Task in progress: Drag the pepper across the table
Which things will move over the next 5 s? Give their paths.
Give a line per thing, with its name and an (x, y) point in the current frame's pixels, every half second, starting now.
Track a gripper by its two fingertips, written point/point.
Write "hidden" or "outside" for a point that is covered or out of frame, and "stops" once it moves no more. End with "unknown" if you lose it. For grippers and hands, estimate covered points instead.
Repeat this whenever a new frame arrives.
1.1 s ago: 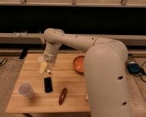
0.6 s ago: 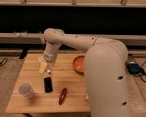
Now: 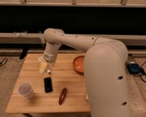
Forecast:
robot's right gripper: (42, 76)/(51, 68) (42, 76)/(51, 68) (42, 76)/(51, 68) (42, 76)/(51, 68) (42, 79)/(52, 70) (46, 86)/(57, 76) (52, 94)/(63, 85) (57, 97)/(69, 88) (56, 98)/(69, 89) (56, 98)/(68, 89) (59, 97)/(67, 92)

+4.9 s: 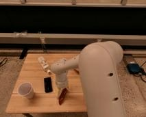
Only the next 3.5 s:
dark red pepper: (63, 96) (64, 97) (66, 97) (65, 94) (63, 89) (62, 85) (62, 82) (61, 78)
robot's right gripper: (58, 97)/(67, 91) (62, 94)/(65, 93) (63, 93)/(64, 92) (62, 90)/(64, 89) (60, 85)/(62, 84) (59, 81)/(61, 80) (59, 78)/(60, 78) (57, 75)/(60, 73)

